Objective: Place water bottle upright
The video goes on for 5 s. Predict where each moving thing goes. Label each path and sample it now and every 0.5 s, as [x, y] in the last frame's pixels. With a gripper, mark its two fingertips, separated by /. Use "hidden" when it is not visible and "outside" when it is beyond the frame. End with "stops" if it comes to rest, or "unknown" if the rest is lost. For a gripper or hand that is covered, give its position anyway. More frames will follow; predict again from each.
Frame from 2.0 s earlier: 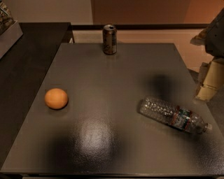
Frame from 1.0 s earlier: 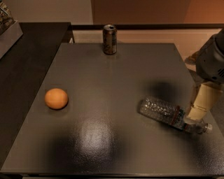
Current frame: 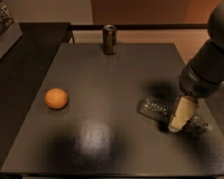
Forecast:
clear plastic water bottle: [174, 116] [174, 116] [174, 115] [176, 111] [177, 104] [176, 94] [175, 84] [166, 73] [162, 68] [161, 65] [160, 60]
robot gripper: [173, 130]/[179, 79] [169, 132]/[177, 87] [167, 133]/[176, 95] [169, 126]/[176, 100] [170, 117]/[175, 93] [170, 108]/[173, 82] [169, 98]/[168, 70] [164, 87]/[157, 62] [161, 83]/[152, 58] [161, 80]/[150, 56] [162, 74]/[149, 51]

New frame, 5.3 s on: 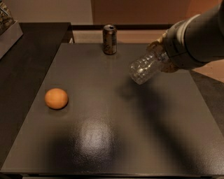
clear plastic water bottle: [159, 57] [152, 54] [145, 51] [138, 48] [134, 47] [129, 40] [125, 37] [120, 36] [117, 36] [116, 38] [121, 42]
robot gripper: [162, 71]/[148, 48] [150, 60]/[147, 52] [137, 49]/[146, 56] [128, 42]/[144, 58] [122, 43]/[141, 54] [115, 38]/[135, 46] [110, 36]/[130, 42] [105, 36]/[126, 40] [102, 37]/[124, 40] [103, 40]/[125, 40] [109, 45]/[132, 41]

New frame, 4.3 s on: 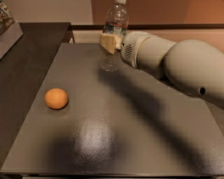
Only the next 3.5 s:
clear plastic water bottle: [114, 37] [120, 41] [125, 45] [128, 51] [129, 56] [130, 60] [129, 63] [128, 64]
robot gripper: [101, 39]/[123, 40] [107, 43]/[130, 41] [113, 48]/[137, 42] [116, 55]/[140, 47] [117, 59]/[140, 51] [118, 63]/[141, 56] [117, 65]/[140, 59] [115, 66]/[139, 61]

